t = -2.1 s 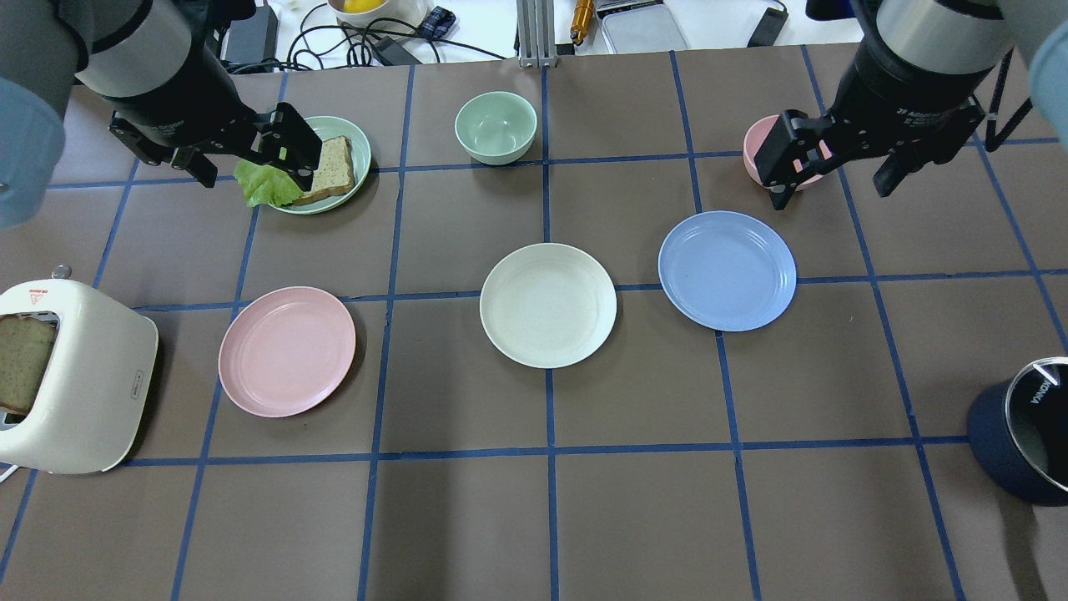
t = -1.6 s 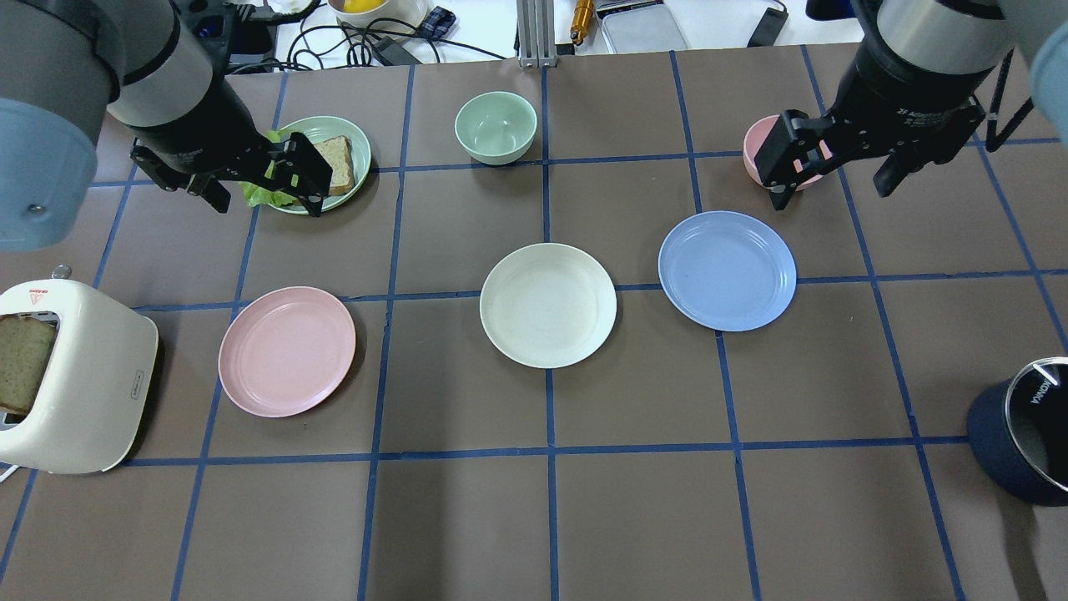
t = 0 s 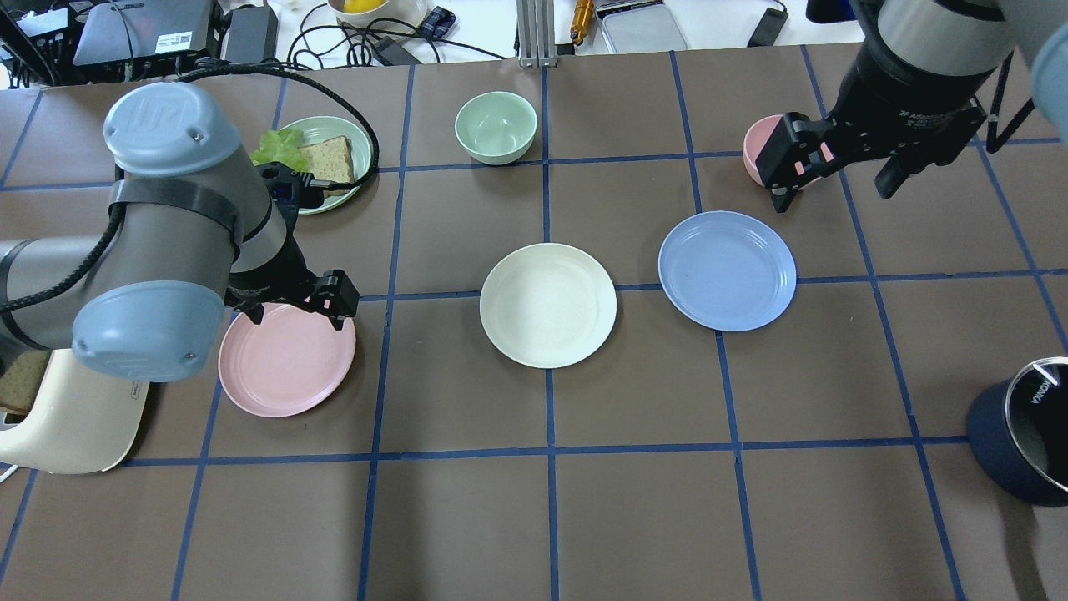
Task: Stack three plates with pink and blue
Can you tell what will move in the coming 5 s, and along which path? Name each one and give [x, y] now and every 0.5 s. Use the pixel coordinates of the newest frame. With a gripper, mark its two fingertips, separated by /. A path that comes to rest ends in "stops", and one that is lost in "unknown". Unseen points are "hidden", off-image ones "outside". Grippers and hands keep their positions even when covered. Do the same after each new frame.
pink plate: [287, 351] [287, 351] [287, 351] [287, 351] [287, 351] [287, 351] [287, 351] [286, 348] [285, 344] [288, 333] [320, 300]
robot's left gripper: [264, 316]/[337, 321] [278, 334]/[348, 340] [293, 351]/[360, 356] [305, 354]/[368, 364] [315, 353]/[376, 363] [318, 353]/[376, 366] [315, 351]/[369, 364] [324, 351]/[366, 361] [340, 355]/[346, 356] [344, 349]/[346, 349] [385, 314]/[387, 314]
robot's right gripper: [781, 203]/[876, 191] [781, 205]/[875, 193] [780, 205]/[875, 194] [780, 204]/[875, 192] [780, 204]/[875, 192] [780, 204]/[875, 192] [780, 207]/[874, 195] [780, 208]/[874, 196] [781, 209]/[875, 197] [789, 212]/[878, 204] [787, 217]/[860, 215]

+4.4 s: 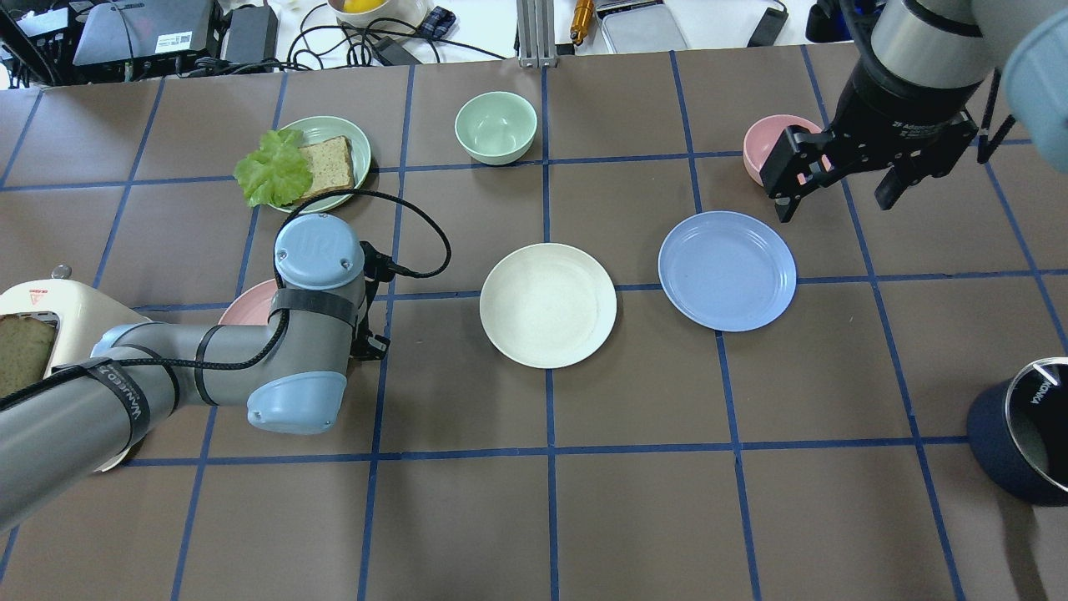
pink plate: [284, 341] [309, 306] [363, 277] [404, 279] [445, 282] [476, 278] [500, 277] [527, 276] [543, 281] [549, 293] [549, 299]
blue plate: [726, 270] [726, 270] [726, 270] [726, 270] [726, 270] [723, 269] [722, 262] [724, 254] [730, 241] [737, 225] [736, 224]
robot's left gripper: [343, 352]/[345, 353] [372, 320]/[374, 321] [423, 307]/[425, 308] [458, 313]/[460, 314] [499, 323]/[500, 324] [533, 322]/[534, 323] [541, 332]/[542, 333] [571, 324]/[572, 325] [586, 330]/[587, 332] [590, 342]/[591, 344] [590, 348]/[591, 349]
robot's right gripper: [786, 213]/[877, 203] [792, 212]/[869, 210] [768, 234]/[832, 233] [757, 254]/[815, 252] [761, 264]/[805, 262] [786, 260]/[788, 260] [789, 249]/[791, 249] [790, 245]/[791, 245] [797, 229]/[798, 229] [807, 212]/[808, 211] [806, 211]/[808, 211]

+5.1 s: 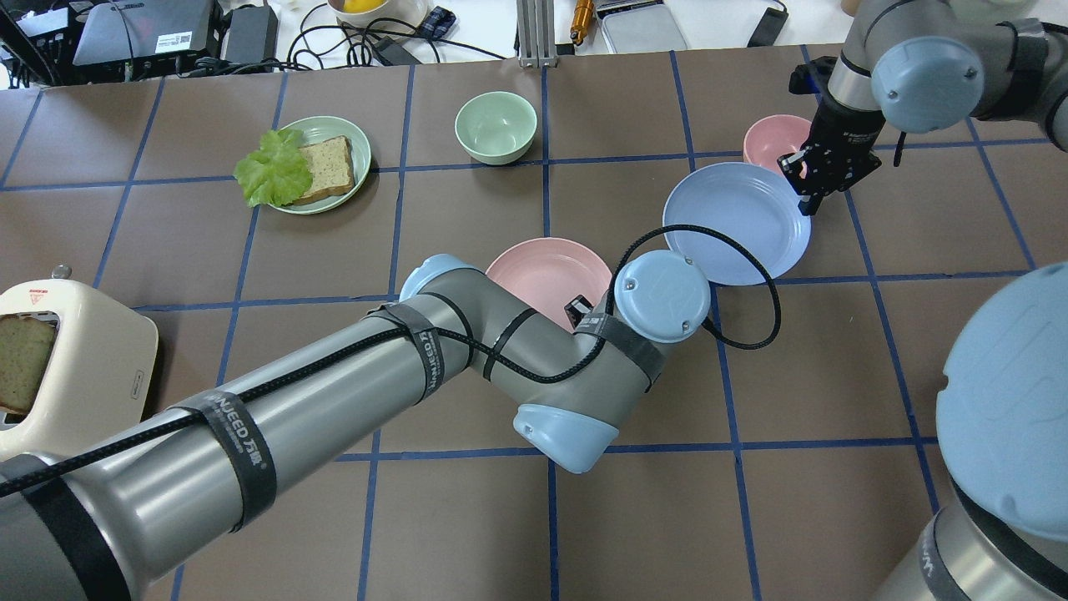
blue plate: [736, 224] [736, 224] [726, 225] [678, 232] [631, 248] [593, 270] [555, 292] [546, 301] stops
robot's left gripper: [590, 348]/[592, 349] [596, 336]/[601, 342] [588, 298]/[626, 341] [563, 246]/[614, 295] [490, 197]/[551, 243] [387, 153]/[459, 192] [249, 119]/[331, 151] [220, 139]/[301, 159] [230, 170]/[309, 187] [217, 176]/[300, 194] [204, 172]/[289, 191]
robot's right gripper: [806, 211]/[807, 211] [805, 211]/[807, 211] [797, 212]/[799, 212] [732, 224]/[734, 224] [712, 229]/[714, 229] [682, 245]/[684, 245] [622, 280]/[624, 280] [606, 289]/[610, 289] [604, 254]/[645, 251] [644, 158]/[721, 153] [748, 132]/[840, 124]

